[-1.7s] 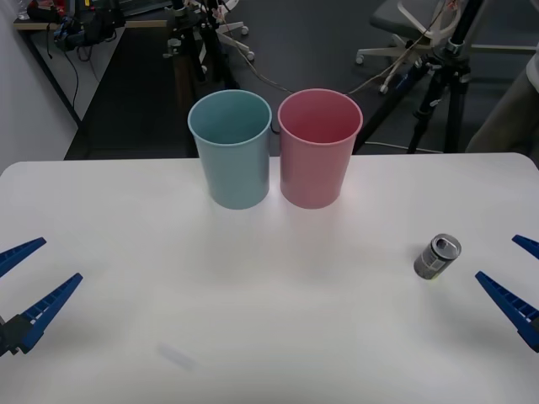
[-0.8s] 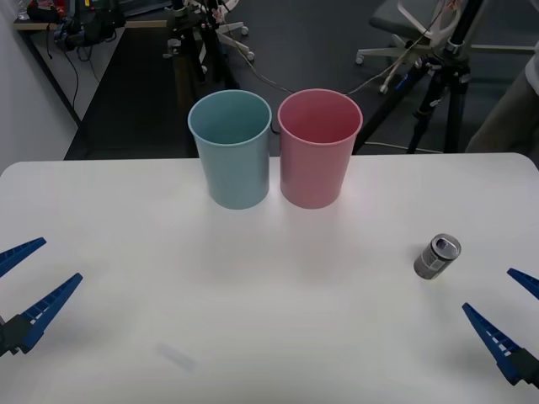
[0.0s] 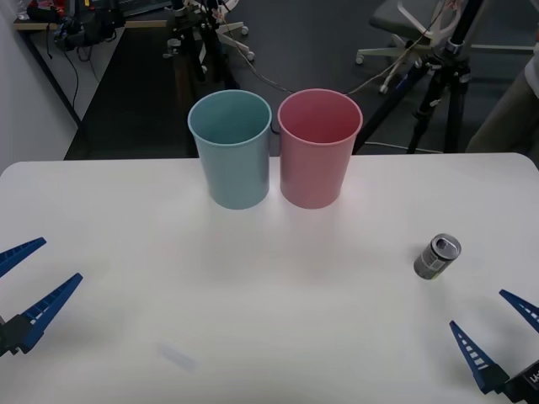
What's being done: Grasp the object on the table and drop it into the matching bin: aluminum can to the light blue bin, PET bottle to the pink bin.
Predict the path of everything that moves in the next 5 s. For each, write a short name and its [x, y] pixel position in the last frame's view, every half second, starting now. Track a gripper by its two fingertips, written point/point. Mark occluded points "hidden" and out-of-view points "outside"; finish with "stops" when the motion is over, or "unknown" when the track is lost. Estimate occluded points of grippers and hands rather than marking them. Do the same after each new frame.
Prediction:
aluminum can: [437, 257] [437, 257] [437, 257] [437, 257] [437, 257] [436, 257] [435, 257] [432, 256] [431, 242] [413, 222] [377, 184]
robot's right gripper: [457, 324]/[502, 296] [444, 315]/[488, 291] [430, 288]/[473, 268] [421, 274]/[464, 257] [408, 262]/[451, 245] [403, 254]/[445, 238] [415, 250]/[434, 243] [422, 247]/[425, 246] [419, 233]/[422, 231] [401, 211]/[404, 209] [368, 185]/[372, 183]

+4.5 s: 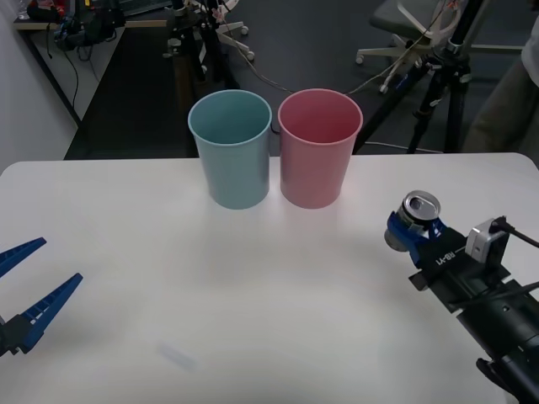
aluminum can: [412, 221] [374, 181] [336, 141] [299, 101] [265, 76] [239, 60] [232, 60] [230, 63] [230, 123] hidden hidden
robot's right gripper: [399, 209]/[402, 208] [366, 182]/[370, 181] [325, 142]/[329, 140] [284, 90]/[288, 89] [252, 65]/[256, 64] [224, 47]/[228, 47] [220, 54]/[224, 53] [219, 56]/[224, 54] [197, 58]/[243, 47] [193, 57]/[245, 44] [212, 71]/[262, 54]

